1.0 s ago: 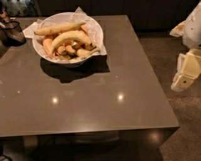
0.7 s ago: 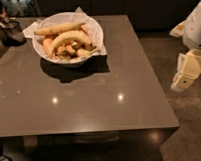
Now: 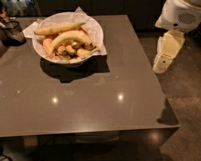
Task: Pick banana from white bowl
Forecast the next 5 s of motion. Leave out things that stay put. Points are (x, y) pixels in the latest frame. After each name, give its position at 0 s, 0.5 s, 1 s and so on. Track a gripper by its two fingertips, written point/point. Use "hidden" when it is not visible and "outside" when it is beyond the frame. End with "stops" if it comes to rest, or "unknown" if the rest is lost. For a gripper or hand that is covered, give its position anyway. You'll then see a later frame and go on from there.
robot gripper: (158, 71)/(157, 25) (150, 65)/(148, 20) (138, 58)/(137, 15) (126, 51)/(125, 11) (122, 49)/(121, 9) (114, 45)/(114, 8) (106, 41)/(105, 11) (99, 38)/(98, 13) (93, 37)/(91, 13) (85, 37)/(83, 12) (80, 37)/(79, 14)

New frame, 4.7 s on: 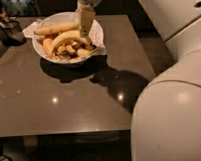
curved yellow banana: (70, 38) (70, 38) (70, 38) (70, 38) (70, 38) (70, 38) (70, 38) (70, 39) (70, 40) (71, 42) (72, 40)
robot gripper: (83, 36)/(81, 13) (79, 38)/(77, 14) (77, 41)/(76, 17) (76, 44)/(75, 20) (75, 47)/(75, 23) (75, 48)/(74, 25) (74, 50)/(74, 27) (73, 50)/(73, 30) (73, 49)/(73, 33) (72, 47)/(73, 36) (73, 46)/(73, 34)

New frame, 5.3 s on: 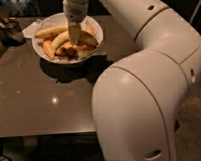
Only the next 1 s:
curved yellow banana: (73, 38) (74, 35) (73, 31)
robot gripper: (74, 44)/(74, 32) (75, 41)/(77, 29) (74, 38)/(76, 25)

